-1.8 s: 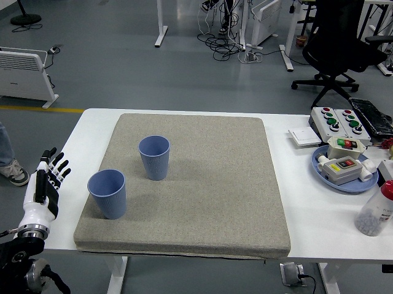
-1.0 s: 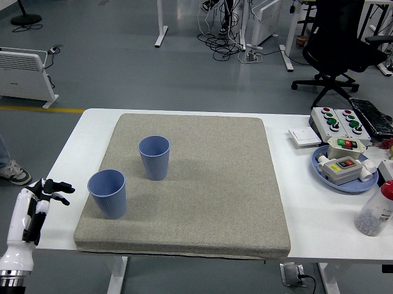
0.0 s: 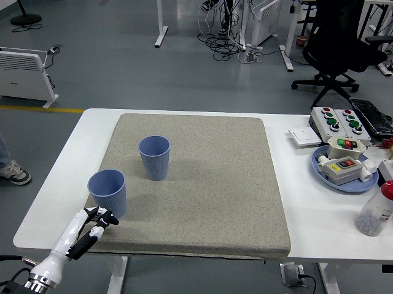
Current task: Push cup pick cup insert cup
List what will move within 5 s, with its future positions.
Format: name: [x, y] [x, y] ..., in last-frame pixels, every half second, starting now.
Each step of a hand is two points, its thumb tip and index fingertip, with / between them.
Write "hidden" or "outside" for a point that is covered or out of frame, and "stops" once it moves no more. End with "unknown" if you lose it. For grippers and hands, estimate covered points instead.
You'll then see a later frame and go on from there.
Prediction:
blue ribbed cup: [108, 194] [109, 192] [112, 186] [114, 180] [117, 175] [119, 169] [120, 163] [121, 156] [122, 152] stops
white and black robot hand: [109, 213]/[115, 221] [117, 208]/[122, 217] [119, 201]/[125, 209] [124, 195]/[130, 204] [129, 190]/[134, 198] [130, 184]/[136, 191] [128, 176]/[134, 182] [129, 166]/[134, 172] [129, 161]/[135, 167] [130, 158]/[135, 165] [125, 158]/[130, 164]

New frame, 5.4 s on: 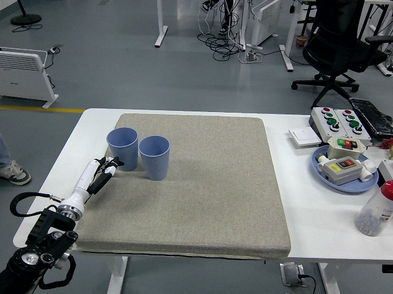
white and black robot hand: [117, 158]/[123, 164] [114, 150]/[114, 146] [154, 157]/[147, 108] [164, 167]/[171, 120] [162, 167]/[175, 126] [158, 164]/[171, 133] [159, 162]/[172, 132] [157, 163]/[171, 129] [154, 165]/[166, 131] [154, 165]/[164, 133] [157, 166]/[166, 135]

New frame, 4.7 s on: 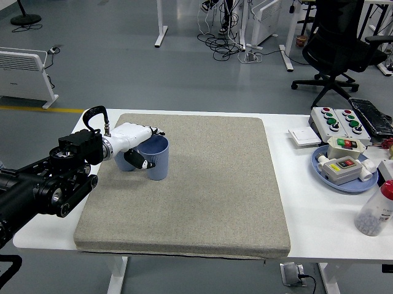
blue ribbed cup: [154, 157] [158, 158] [161, 157] [161, 144] [143, 115] [123, 108] [117, 114] [118, 120] [120, 135] [122, 144] [122, 144]
white and black robot hand: [155, 165]/[164, 134] [158, 167]/[167, 136] [162, 165]/[170, 134] [164, 151]/[170, 120] [147, 122]/[149, 89] [128, 114]/[127, 82] [123, 120]/[122, 89] [123, 126]/[122, 95] [125, 130]/[120, 96] [127, 120]/[113, 84] [98, 103]/[95, 88]

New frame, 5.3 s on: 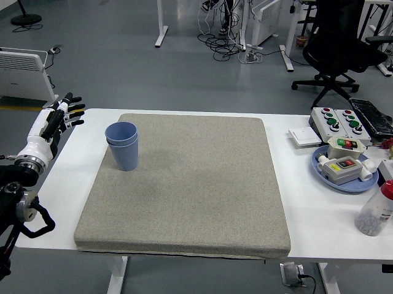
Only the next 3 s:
white and black robot hand: [70, 94]/[80, 99] [48, 134]/[72, 135] [44, 152]/[69, 152] [43, 150]/[67, 151] [41, 151]/[66, 151] stops

